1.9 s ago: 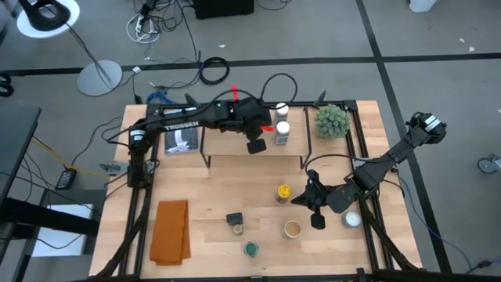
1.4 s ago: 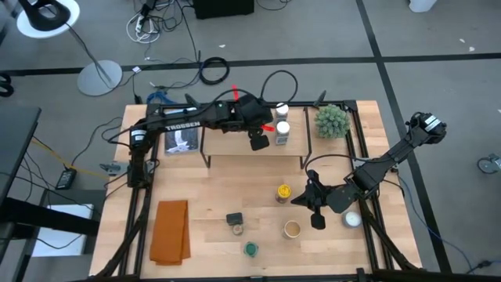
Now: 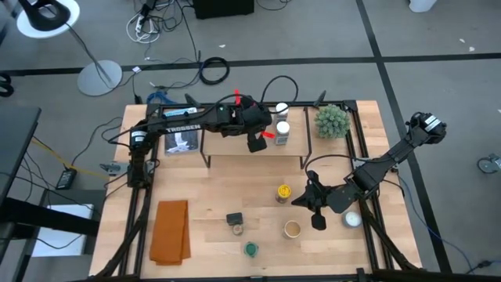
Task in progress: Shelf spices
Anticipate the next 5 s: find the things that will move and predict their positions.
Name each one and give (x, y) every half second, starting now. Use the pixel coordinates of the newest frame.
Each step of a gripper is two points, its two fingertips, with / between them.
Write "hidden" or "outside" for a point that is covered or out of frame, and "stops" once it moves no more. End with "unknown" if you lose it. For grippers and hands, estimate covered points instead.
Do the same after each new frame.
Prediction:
robot's left gripper: (260, 122)/(260, 122) (262, 117)/(262, 117) (261, 115)/(261, 115) (261, 114)/(261, 114) (259, 119)/(259, 119) (263, 117)/(263, 117) (264, 115)/(264, 115) (262, 118)/(262, 118) (264, 113)/(264, 113) (264, 103)/(264, 103) (252, 86)/(252, 86)

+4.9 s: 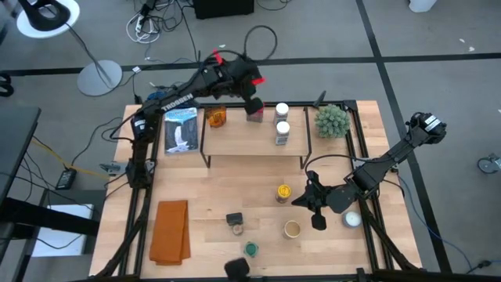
robot's left gripper: (254, 88)/(254, 88) (248, 91)/(248, 91) (249, 99)/(249, 99) (247, 105)/(247, 105) (247, 95)/(247, 95) (246, 91)/(246, 91) (262, 175)/(262, 175) (238, 198)/(238, 198) (236, 199)/(236, 206) (232, 206)/(233, 215) (233, 208)/(235, 217)

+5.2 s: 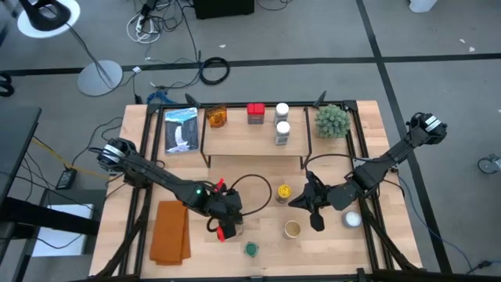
robot's left gripper: (233, 210)/(235, 219) (237, 209)/(239, 219) (236, 214)/(238, 223) (237, 209)/(239, 218) (240, 198)/(242, 207) (247, 199)/(250, 209) (255, 201)/(257, 211) (255, 199)/(258, 213) (238, 194)/(243, 207) (233, 198)/(237, 210) (234, 201)/(236, 207)

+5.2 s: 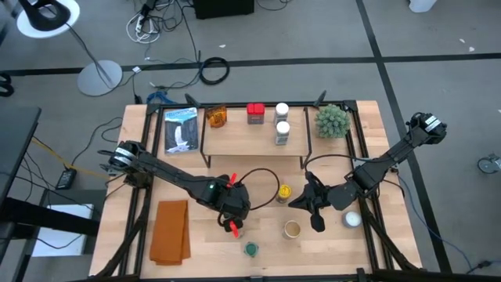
robot's left gripper: (235, 200)/(237, 207) (245, 180)/(246, 188) (248, 136)/(249, 144) (253, 127)/(253, 135) (254, 125)/(255, 132) (254, 125)/(254, 133) (253, 126)/(254, 133) (252, 123)/(254, 132) (254, 120)/(255, 130) (251, 123)/(253, 133) (246, 134)/(248, 144)

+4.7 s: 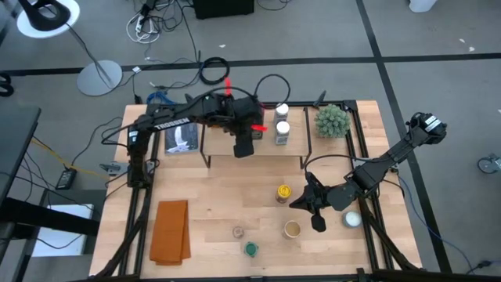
robot's left gripper: (249, 128)/(251, 138) (246, 131)/(248, 140) (245, 136)/(247, 145) (258, 135)/(260, 144) (263, 130)/(266, 139) (263, 128)/(265, 137) (263, 132)/(265, 142) (259, 149)/(260, 160) (240, 169)/(241, 180) (220, 170)/(221, 180) (216, 175)/(216, 184)
robot's right gripper: (290, 206)/(290, 206) (292, 210)/(291, 210) (292, 210)/(291, 209) (292, 210)/(291, 209) (292, 210)/(291, 209) (292, 210)/(291, 210) (292, 210)/(291, 209) (292, 210)/(292, 210) (292, 208)/(292, 208) (280, 204)/(280, 204) (267, 201)/(268, 197)

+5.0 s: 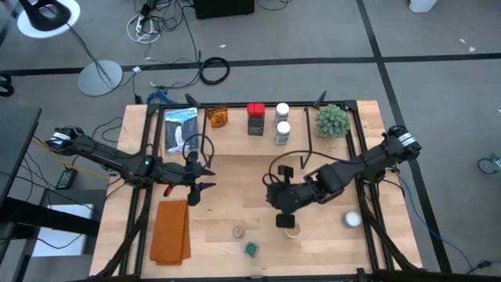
yellow-lidded spice jar: hidden hidden hidden hidden hidden hidden hidden hidden hidden (301, 132) (301, 117)
robot's right gripper: (267, 201)/(268, 197) (271, 198)/(271, 185) (274, 199)/(273, 182) (284, 198)/(282, 181) (286, 198)/(285, 184) (286, 198)/(283, 185) (279, 200)/(276, 187) (294, 191)/(295, 177) (297, 166)/(300, 152) (304, 135)/(310, 122) (301, 117)/(308, 107)

